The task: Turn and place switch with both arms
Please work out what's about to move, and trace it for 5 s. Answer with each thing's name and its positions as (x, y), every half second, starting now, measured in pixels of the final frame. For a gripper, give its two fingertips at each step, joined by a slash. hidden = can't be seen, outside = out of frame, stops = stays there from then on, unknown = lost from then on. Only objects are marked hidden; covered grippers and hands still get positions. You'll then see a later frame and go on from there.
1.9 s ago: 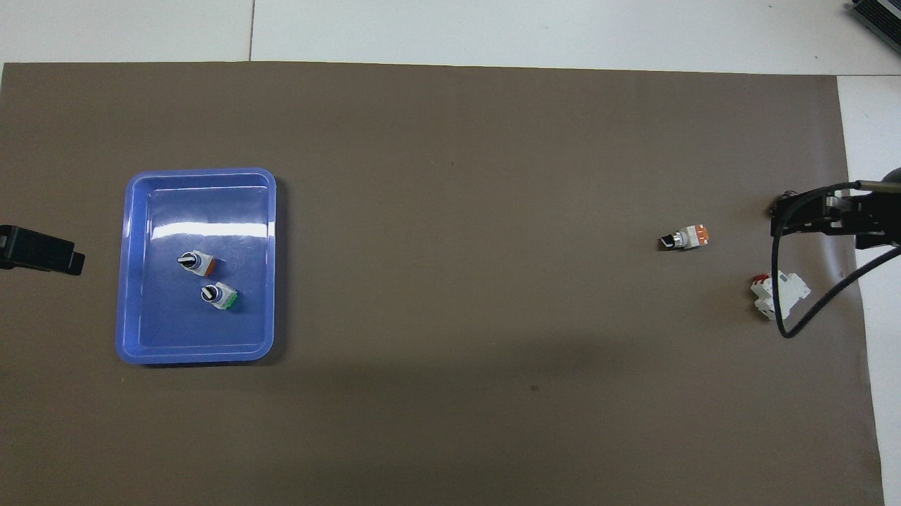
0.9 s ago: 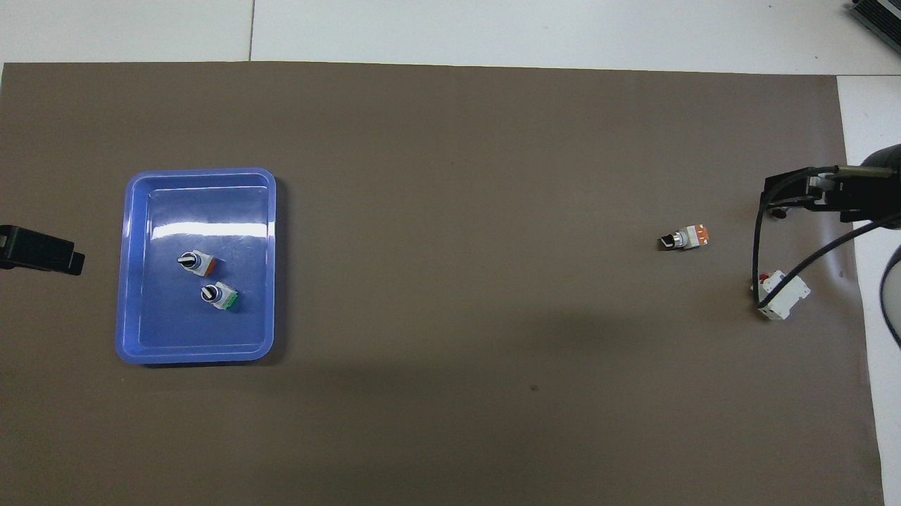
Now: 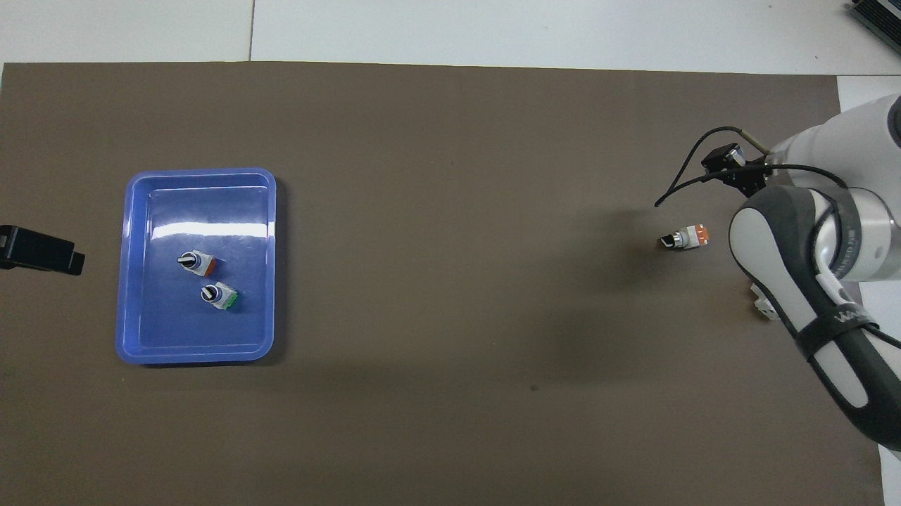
white and orange selector switch: (684, 238) (684, 238) (684, 238) (684, 238) (682, 229) (669, 200) (632, 160) (546, 140) (413, 162) (340, 183) (338, 185)
robot's left gripper: (72, 263)/outside (72, 263)/outside (72, 263)/outside (72, 263)/outside (72, 263)/outside (72, 263)/outside (72, 263)/outside (93, 279)/(9, 268) (192, 284)/(134, 289) (247, 196)/(211, 245) (303, 164)/(281, 214)
robot's right gripper: (731, 218)/(692, 181) (702, 245)/(675, 204) (685, 251)/(664, 208) (682, 255)/(662, 215) (668, 244)/(660, 225) (649, 204)/(646, 181) (596, 164)/(597, 136) (508, 155)/(509, 122) (378, 181)/(381, 146) (332, 203)/(334, 167) (331, 206)/(333, 170)

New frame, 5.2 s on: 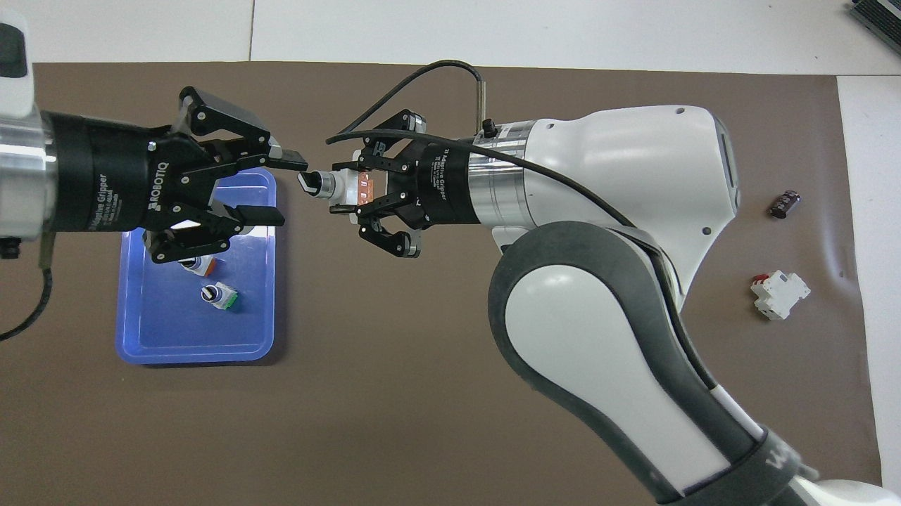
white and orange selector switch: (338, 186) (337, 187) (336, 187) (336, 187) (336, 187) (336, 191) (332, 198) (331, 203) (329, 209) stops
robot's left gripper: (309, 166)/(289, 214) (310, 158)/(296, 198) (310, 158)/(300, 189) (310, 166)/(303, 187) (308, 176)/(305, 183) (304, 184)/(298, 187) (305, 188)/(299, 187) (303, 201)/(298, 196) (304, 206)/(299, 200) stops
robot's right gripper: (331, 206)/(333, 170) (332, 207)/(333, 171) (332, 207)/(333, 171) (332, 208)/(333, 171) (333, 207)/(334, 171) (325, 216)/(326, 181) (325, 218)/(326, 182) (322, 227)/(323, 191) stops

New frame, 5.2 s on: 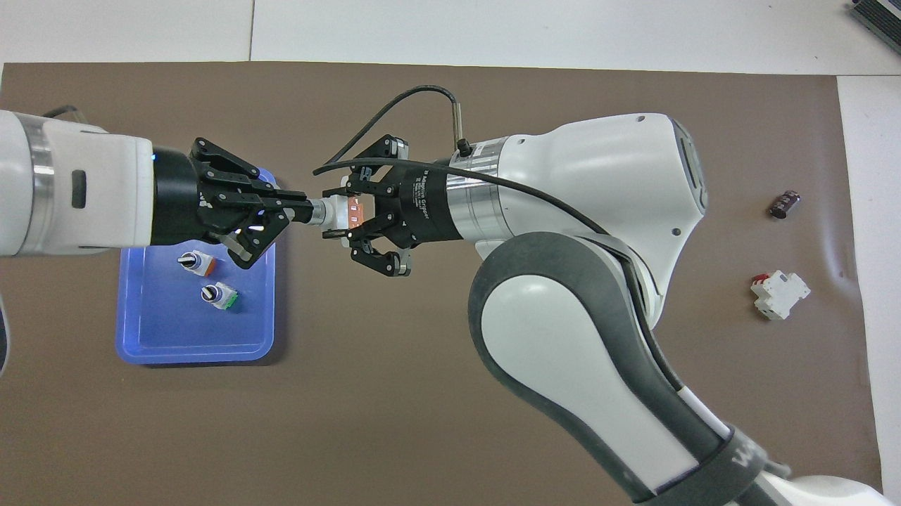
white and orange selector switch: (328, 212) (304, 219) (265, 241) (229, 263) (202, 280) (190, 261) (210, 248) (232, 258) stops
robot's left gripper: (303, 209)/(299, 203) (282, 214)/(278, 208) (261, 222)/(258, 216) (210, 254)/(206, 248) (189, 280)/(185, 274) (162, 262)/(157, 257) (202, 233)/(198, 229) (224, 254)/(220, 250) (228, 253)/(222, 248) (232, 241)/(189, 210) (198, 257)/(134, 234)
robot's right gripper: (323, 231)/(323, 196) (366, 223)/(364, 148) (441, 198)/(419, 117) (577, 191)/(528, 142) (689, 195)/(625, 169) (812, 218)/(739, 202) (878, 243)/(803, 231) (861, 247)/(785, 235) (860, 248)/(784, 235) (871, 250)/(796, 236) (863, 252)/(789, 235)

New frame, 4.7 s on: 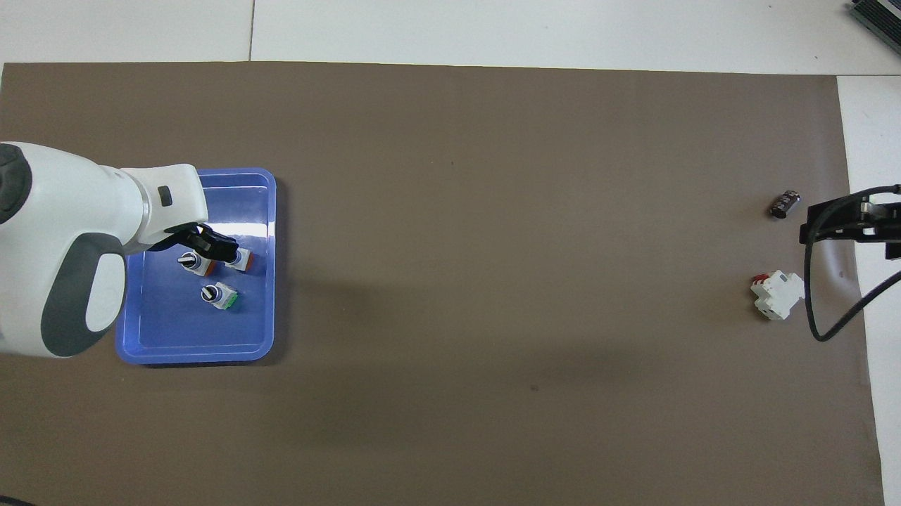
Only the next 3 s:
robot's left gripper: (224, 244)/(171, 216) (178, 249)/(108, 226) (153, 208)/(77, 190) (153, 221)/(75, 209) (146, 238)/(67, 225) (143, 241)/(63, 229) (136, 240)/(56, 229)
robot's right gripper: (871, 251)/(795, 236) (858, 255)/(784, 236) stops

